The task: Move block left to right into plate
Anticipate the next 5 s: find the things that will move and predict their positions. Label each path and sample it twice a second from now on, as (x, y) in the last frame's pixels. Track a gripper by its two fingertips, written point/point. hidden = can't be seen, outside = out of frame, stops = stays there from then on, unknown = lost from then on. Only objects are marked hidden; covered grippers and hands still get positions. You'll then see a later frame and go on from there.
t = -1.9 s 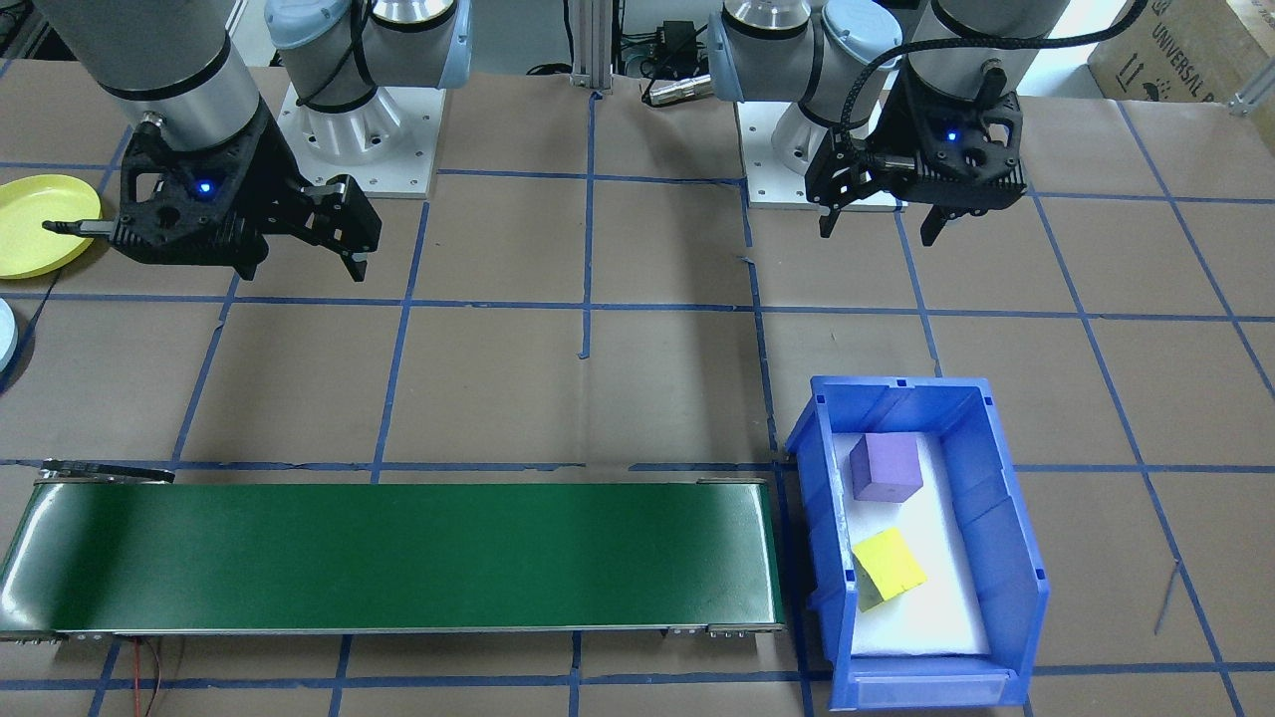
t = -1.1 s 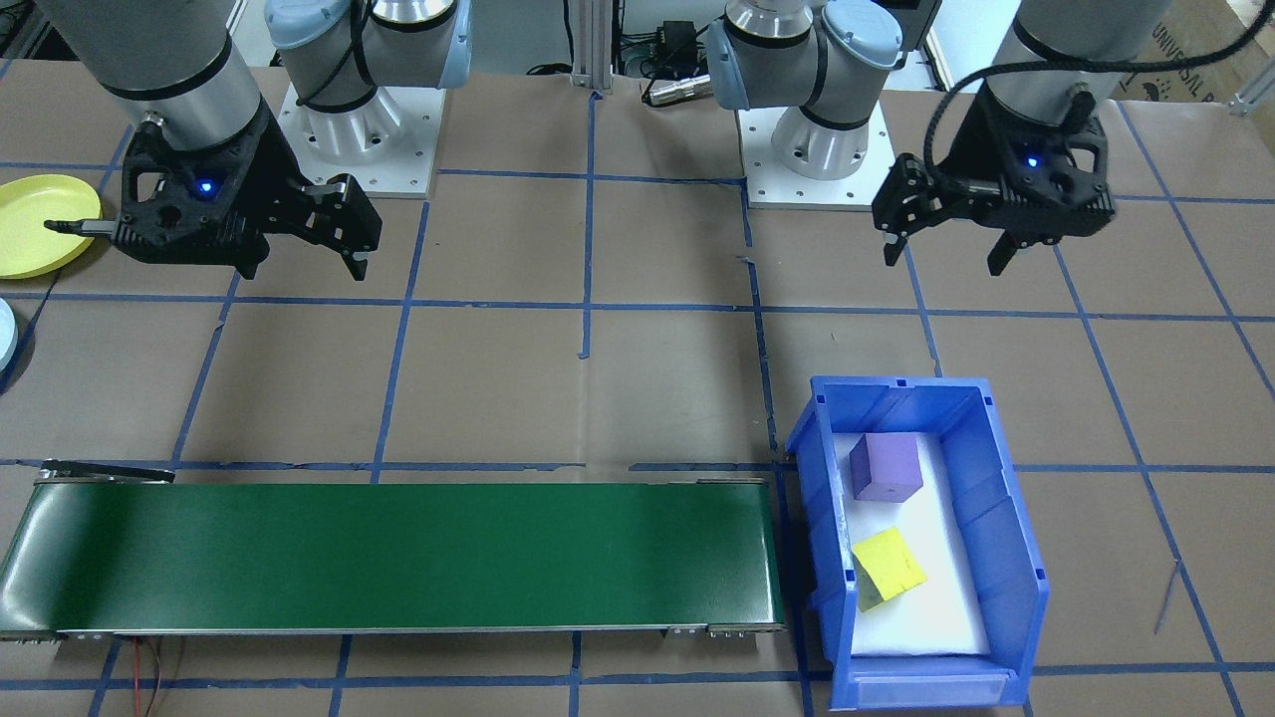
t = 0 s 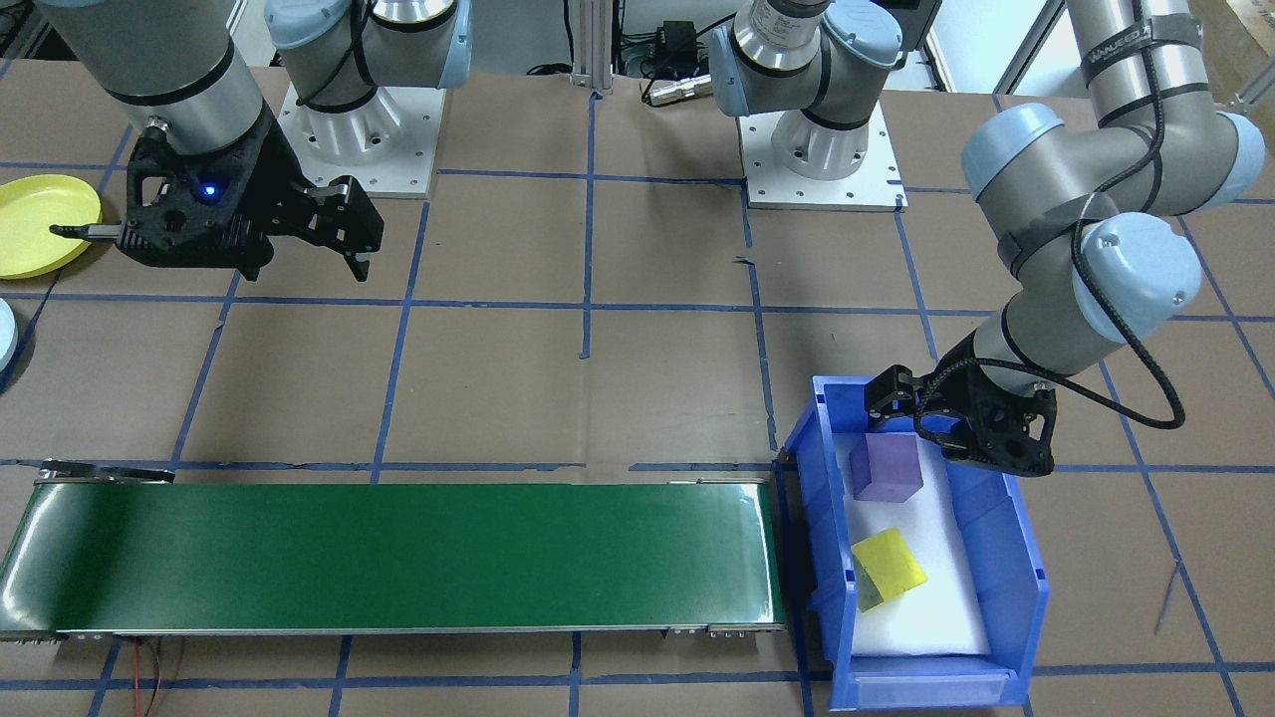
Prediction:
purple block: (887, 466) (887, 466) (889, 465) (915, 449) (885, 462) (780, 513) (721, 532) (677, 542) (644, 542) (611, 542) (579, 543)
left gripper: (363, 279)/(253, 279) (364, 279)/(253, 279) (365, 279)/(253, 279) (366, 280)/(256, 279) (366, 281)/(256, 279) (365, 281)/(253, 281) (365, 281)/(253, 281) (359, 282)/(249, 282) (322, 293)/(216, 288) (285, 303)/(184, 295) (246, 341)/(149, 337)
right gripper: (873, 426)/(944, 454) (866, 449)/(932, 473) (862, 468)/(923, 487) (883, 447)/(956, 453) (850, 456)/(928, 457) (747, 507)/(822, 510) (749, 514)/(825, 522) (781, 509)/(859, 522) (828, 502)/(905, 527) (875, 494)/(951, 532) (886, 503)/(961, 553)

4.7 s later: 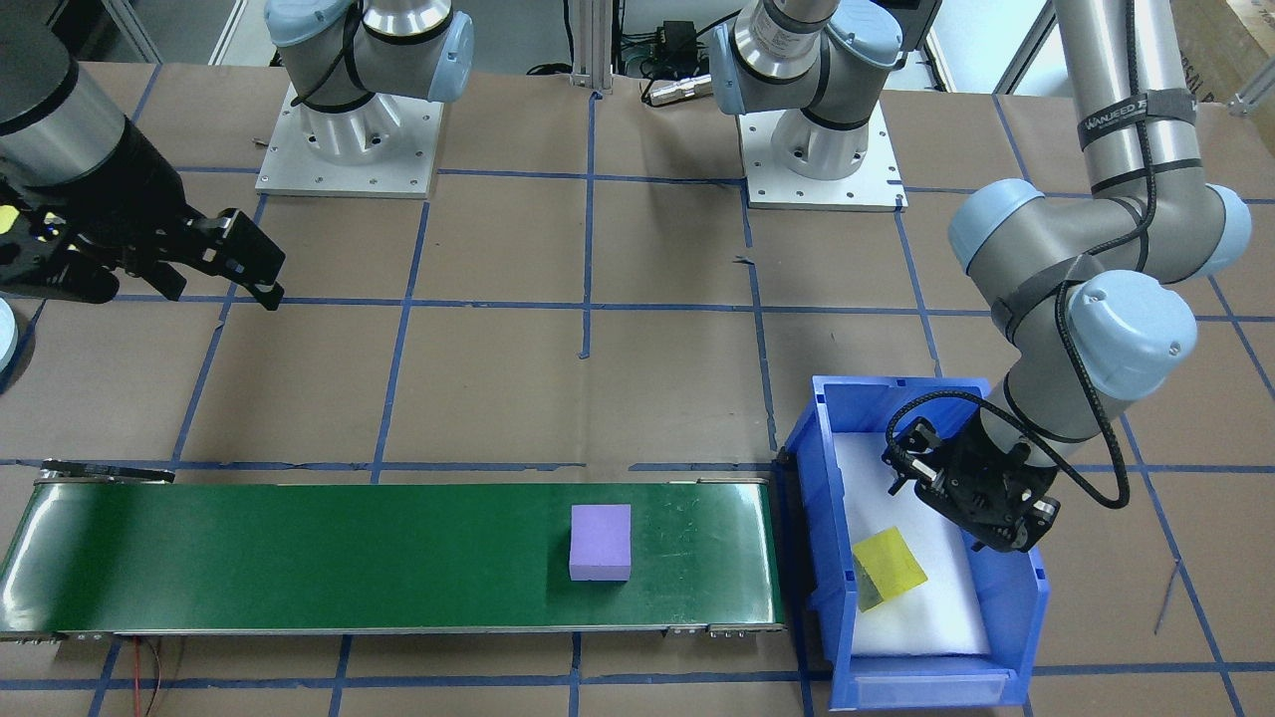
purple block: (600, 542) (568, 543) (540, 544) (512, 544) (474, 544) (436, 544) (402, 544) (368, 544) (338, 544) (303, 545) (268, 546)
yellow block: (887, 568) (887, 568) (887, 568) (887, 569) (890, 574) (892, 579) (888, 577) (883, 573) (889, 572) (878, 539) (820, 496)
left gripper: (273, 307)/(173, 297) (233, 359)/(137, 357) (209, 407)/(117, 417) (216, 443)/(127, 466) (229, 461)/(143, 487) (242, 480)/(158, 509) (249, 502)/(171, 522) (255, 524)/(182, 532) (260, 533)/(194, 534) (264, 534)/(203, 533) (266, 537)/(213, 528)
right gripper: (890, 492)/(966, 534) (883, 509)/(959, 563) (877, 523)/(953, 585) (874, 531)/(950, 594) (873, 538)/(948, 602) (871, 544)/(947, 610) (865, 543)/(934, 608) (858, 539)/(917, 603) (863, 540)/(922, 595) (852, 505)/(919, 552) (795, 459)/(867, 504)

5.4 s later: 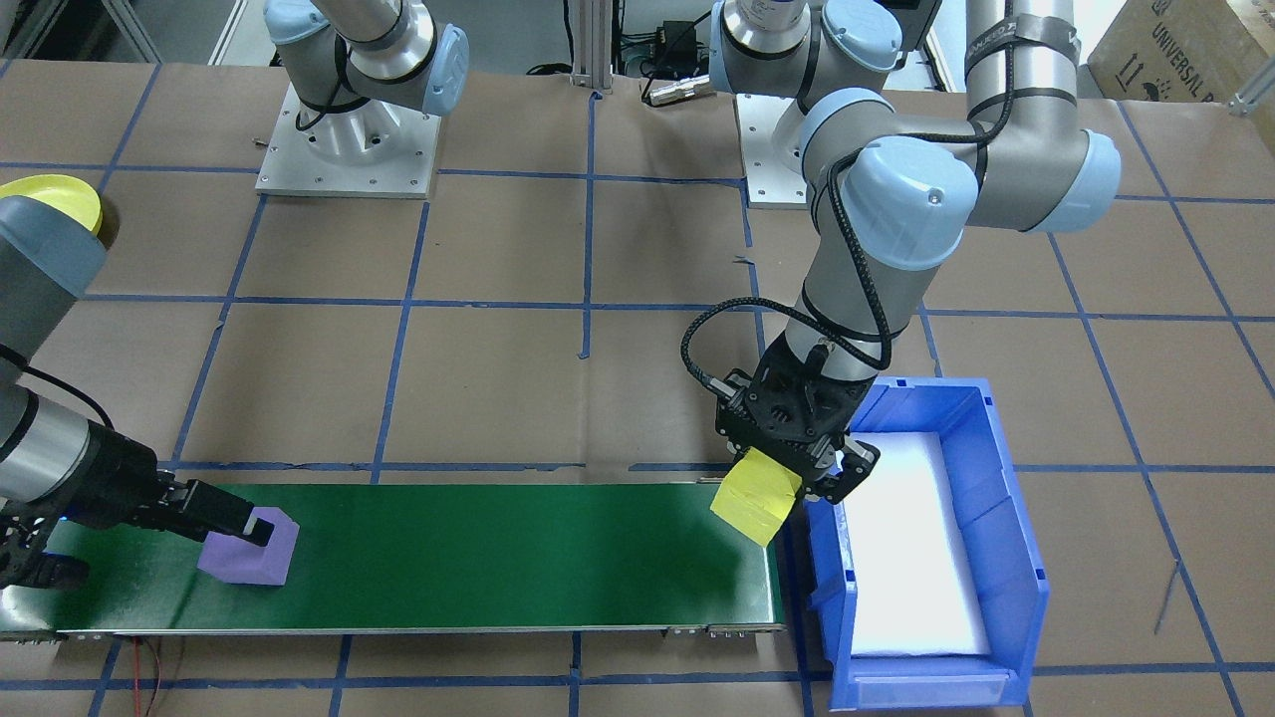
purple block: (249, 546) (188, 533) (127, 520) (82, 510) hidden hidden hidden hidden hidden hidden hidden
yellow block: (759, 494) (733, 512) (707, 530) (678, 544) (640, 544) (605, 545) (571, 546) (538, 546) (505, 546) (472, 546) (439, 546)
left gripper: (269, 536)/(223, 518) (215, 526)/(177, 502) (160, 517)/(130, 486) (120, 510)/(96, 474) outside outside outside outside outside outside (149, 524)/(117, 490)
right gripper: (733, 458)/(803, 500) (746, 436)/(827, 480) (759, 415)/(851, 459) (789, 361)/(890, 405) (856, 239)/(961, 277) (850, 239)/(952, 279) (848, 241)/(950, 266) (844, 243)/(947, 259) (837, 244)/(940, 263) (831, 245)/(933, 268) (824, 245)/(925, 272)

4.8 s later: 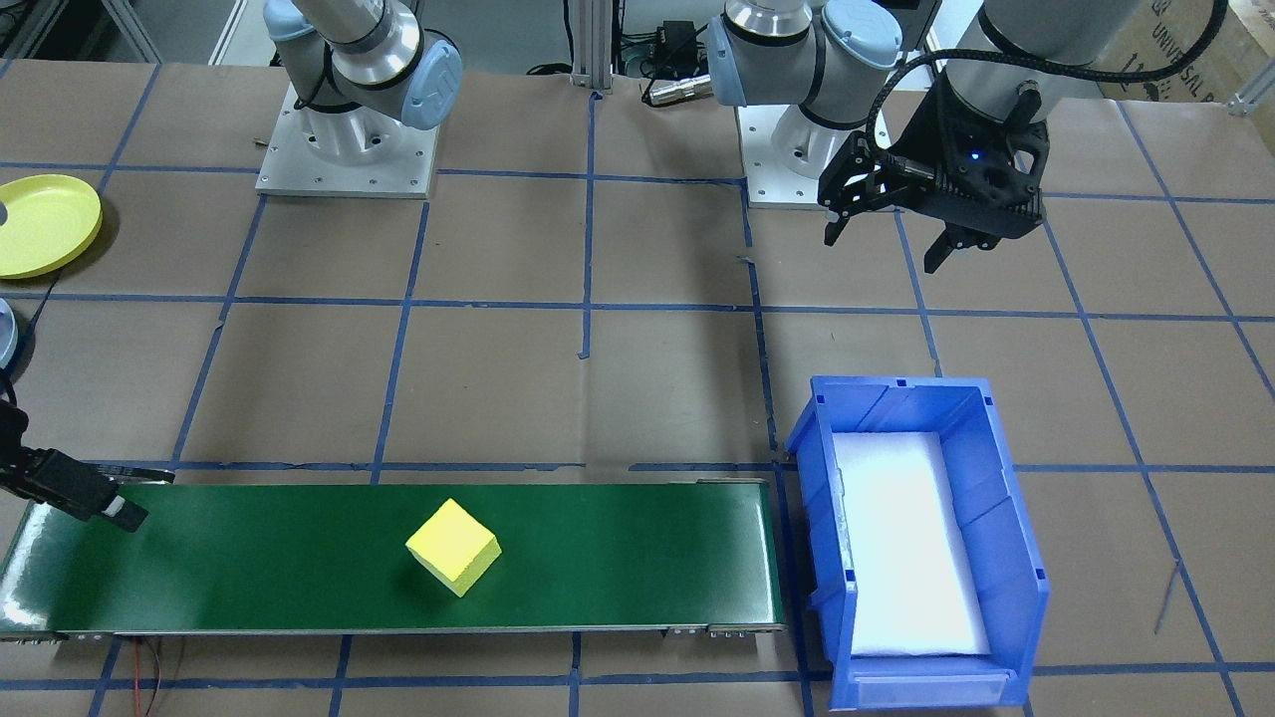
yellow block: (452, 546) (418, 548) (382, 548) (351, 548) (322, 548) (293, 548) (264, 549) (235, 551) (208, 550) (184, 546) (161, 542)
left gripper: (141, 522)/(110, 488) (161, 527)/(129, 493) (165, 534)/(135, 499) (180, 546)/(150, 512) (198, 553)/(169, 519) (217, 557)/(189, 525) (222, 565)/(193, 532) (224, 575)/(193, 540) (220, 579)/(190, 544) (202, 569)/(181, 537) (184, 559)/(171, 531)
right gripper: (827, 245)/(928, 271) (820, 245)/(919, 273) (817, 243)/(917, 273) (814, 243)/(913, 273) (811, 243)/(911, 273) (809, 243)/(909, 273) (811, 243)/(910, 273) (815, 243)/(913, 273) (820, 242)/(918, 269) (828, 238)/(928, 256) (837, 234)/(939, 243)

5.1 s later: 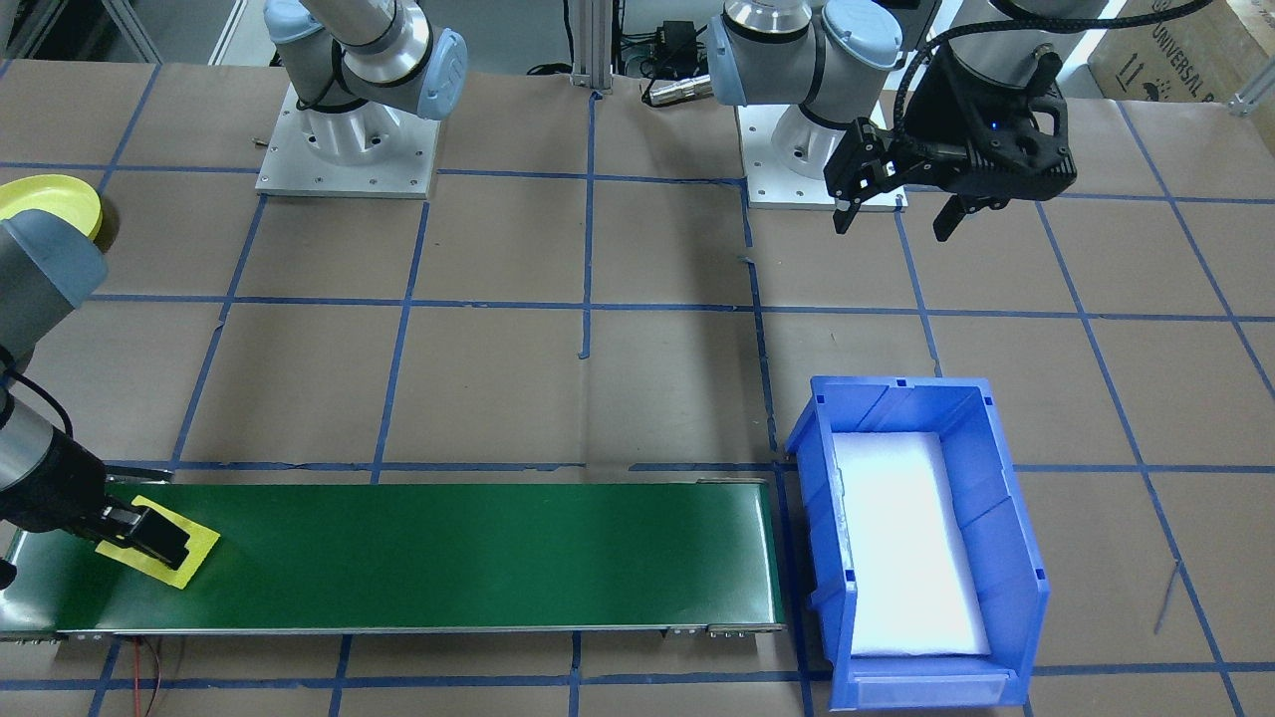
yellow block: (157, 542) (81, 370) (30, 251) (25, 228) stops
left gripper: (181, 558)/(169, 530) (106, 386)/(91, 348) (55, 264)/(36, 222) (48, 234)/(23, 198) (44, 228)/(18, 194) (42, 233)/(14, 198) (77, 242)/(38, 212) (237, 264)/(150, 256) (327, 259)/(217, 261) (367, 235)/(255, 239) (378, 226)/(264, 230)

